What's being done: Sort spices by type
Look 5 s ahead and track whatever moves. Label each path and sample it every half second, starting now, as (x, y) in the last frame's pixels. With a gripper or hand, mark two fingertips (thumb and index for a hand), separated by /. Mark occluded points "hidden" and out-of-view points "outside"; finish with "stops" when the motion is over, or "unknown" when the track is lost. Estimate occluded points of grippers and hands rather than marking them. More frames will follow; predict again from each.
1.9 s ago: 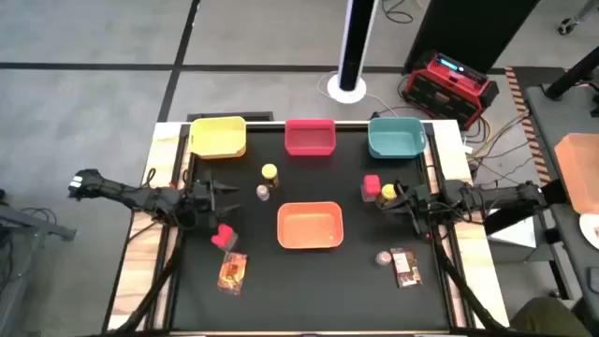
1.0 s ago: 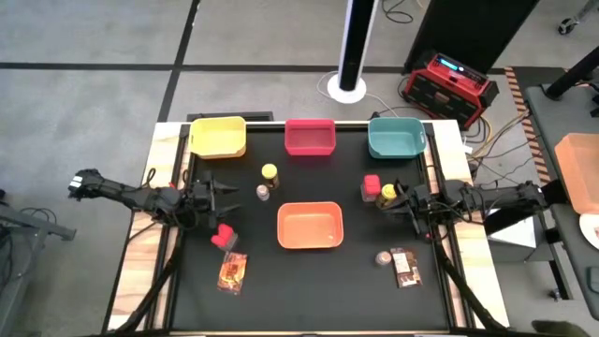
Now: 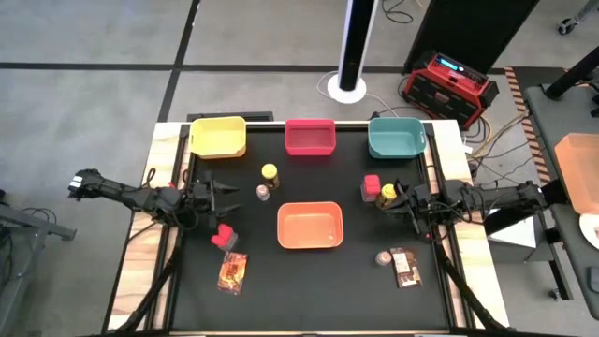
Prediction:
left gripper: (240, 189)/(241, 206) (240, 189)/(241, 206) (240, 189)/(241, 206) (240, 189)/(241, 206) (239, 189)/(240, 206) (238, 187)/(239, 204) (237, 186)/(238, 203) (233, 180)/(234, 197) (223, 175)/(218, 189) (231, 175)/(220, 191) (248, 178)/(240, 197)
right gripper: (382, 208)/(385, 212) (382, 208)/(385, 212) (382, 208)/(385, 212) (382, 208)/(385, 212) (382, 208)/(385, 212) (382, 208)/(385, 212) (383, 208)/(385, 212) (385, 203)/(387, 207) (389, 183)/(391, 187) (383, 171)/(384, 175) (374, 168)/(376, 171)

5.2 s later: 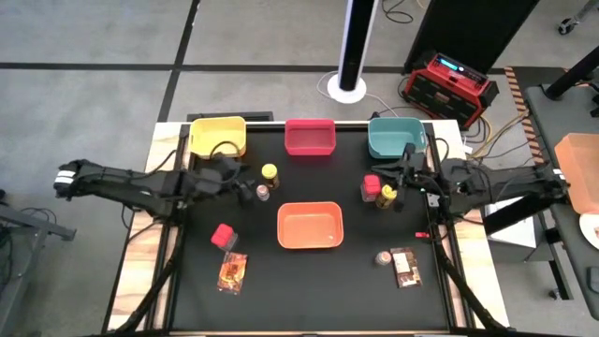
spice jar with yellow lid: (271, 176) (271, 176) (271, 176) (271, 176) (271, 176) (271, 176) (271, 176) (271, 176) (273, 173) (282, 159) (298, 134)
left gripper: (256, 179)/(249, 199) (271, 176)/(264, 197) (273, 174)/(271, 194) (276, 172)/(278, 191) (274, 172)/(280, 189) (272, 171)/(283, 188) (271, 172)/(283, 187) (271, 173)/(281, 186) (274, 171)/(284, 184) (283, 158)/(290, 174) (297, 135)/(294, 152)

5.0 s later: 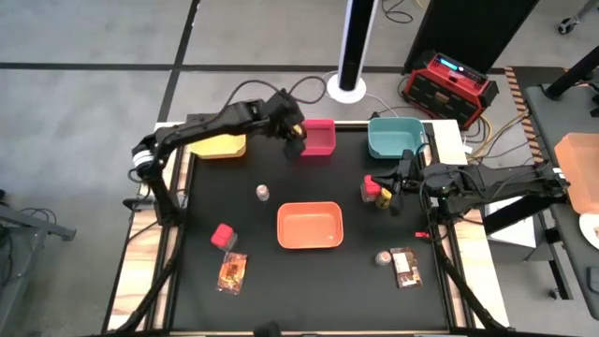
left gripper: (297, 135)/(294, 152) (306, 132)/(303, 145) (307, 130)/(304, 143) (308, 130)/(305, 142) (308, 129)/(305, 142) (305, 129)/(302, 142) stops
human hand: outside (278, 333)/(273, 321) (277, 332)/(273, 317) (276, 331)/(275, 313) (273, 329)/(276, 311) (270, 328)/(273, 308) (268, 327)/(273, 307) (267, 325)/(272, 305) stops

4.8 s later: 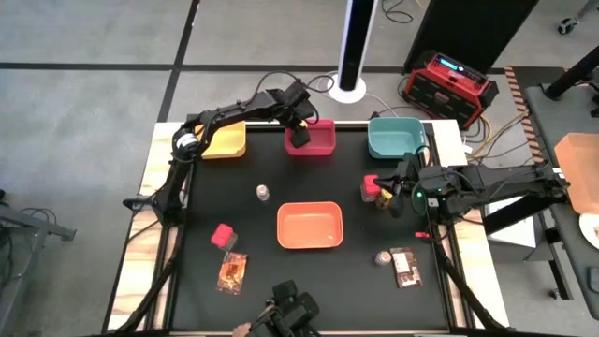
left gripper: (303, 133)/(299, 145) (303, 132)/(299, 146) (301, 120)/(299, 139) (286, 155)/(285, 177) (269, 186)/(263, 212) (261, 190)/(259, 214) (260, 182)/(263, 204) (257, 179)/(262, 200) (255, 175)/(261, 196) stops
right gripper: (373, 180)/(374, 183) (373, 180)/(374, 183) (373, 180)/(374, 183) (373, 180)/(374, 183) (370, 175)/(372, 179) (364, 174)/(366, 179) (366, 184)/(369, 188) (374, 197)/(378, 200) (381, 211)/(387, 213) (391, 245)/(405, 244) (393, 259)/(412, 259)

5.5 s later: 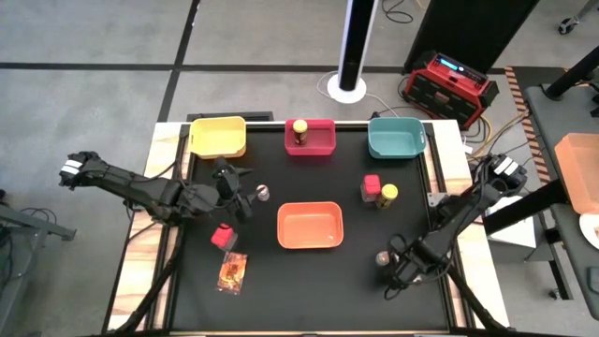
brown spice packet with white label: (405, 267) (405, 267) (405, 268) (406, 267) (408, 265) (394, 227) (386, 170) (402, 141) (402, 134) (397, 130) (392, 128)
right gripper: (393, 266)/(415, 270) (394, 268)/(413, 272) (397, 269)/(409, 272) (400, 268)/(409, 271) (403, 265)/(411, 268) (392, 231)/(399, 230) (384, 174)/(390, 172) (399, 142)/(405, 142) (399, 133)/(405, 134) (394, 129)/(400, 130) (389, 127)/(395, 129)

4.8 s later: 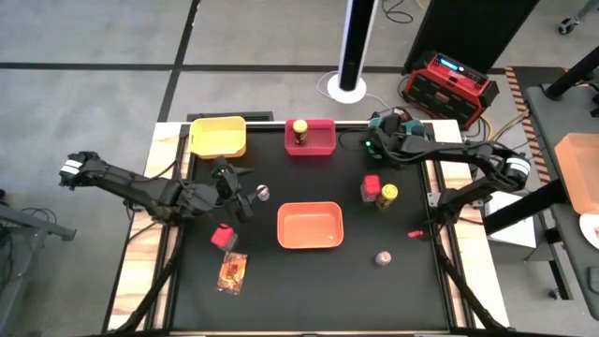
brown spice packet with white label: (393, 127) (389, 130) (389, 135) hidden hidden hidden hidden hidden (387, 140) stops
left gripper: (255, 169)/(261, 191) (255, 169)/(261, 191) (255, 169)/(261, 191) (255, 169)/(261, 191) (255, 170)/(261, 191) (256, 171)/(262, 192) (257, 171)/(262, 193) (254, 196)/(251, 217) (249, 227)/(237, 247) (244, 241)/(227, 257) (241, 242)/(223, 256)
right gripper: (390, 126)/(397, 128) (387, 129)/(393, 131) (384, 132)/(395, 133) (381, 132)/(398, 135) (379, 134)/(398, 136) (378, 136)/(397, 138) (376, 138)/(396, 140) (374, 150)/(393, 151) (370, 165)/(390, 163) (368, 171)/(387, 169) (367, 171)/(387, 169)

